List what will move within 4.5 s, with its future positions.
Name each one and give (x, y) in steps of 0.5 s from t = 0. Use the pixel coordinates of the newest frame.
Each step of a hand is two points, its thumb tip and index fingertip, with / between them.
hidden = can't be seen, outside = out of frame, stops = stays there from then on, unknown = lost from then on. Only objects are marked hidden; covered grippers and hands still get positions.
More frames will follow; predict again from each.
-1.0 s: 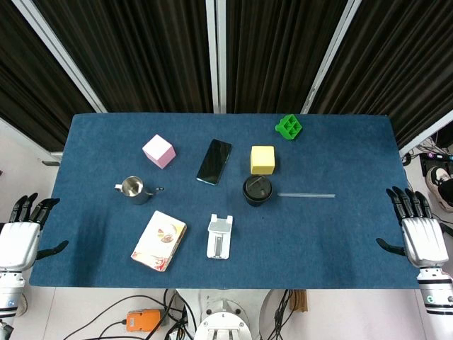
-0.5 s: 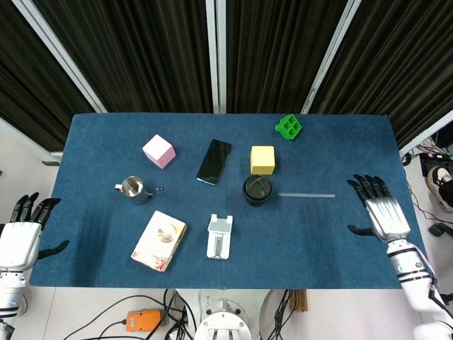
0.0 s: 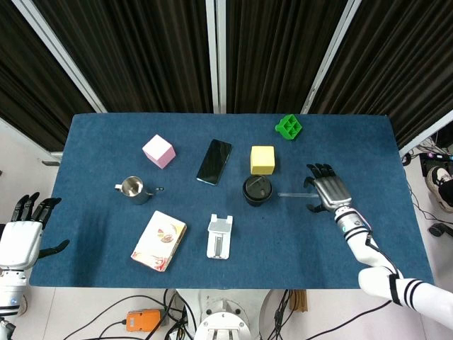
clear plastic straw: (306, 195) (306, 195) (304, 191) (296, 177) (272, 170) (261, 177) (259, 182) (257, 185) (262, 192) (264, 193)
right robot hand: (307, 205)/(305, 186) (302, 200)/(301, 191) (301, 195)/(301, 187) (294, 182)/(294, 173) (270, 174)/(273, 166) (260, 182)/(261, 171) (257, 188)/(259, 175) (256, 191)/(252, 170) (265, 184)/(265, 154) (331, 194)/(338, 150)

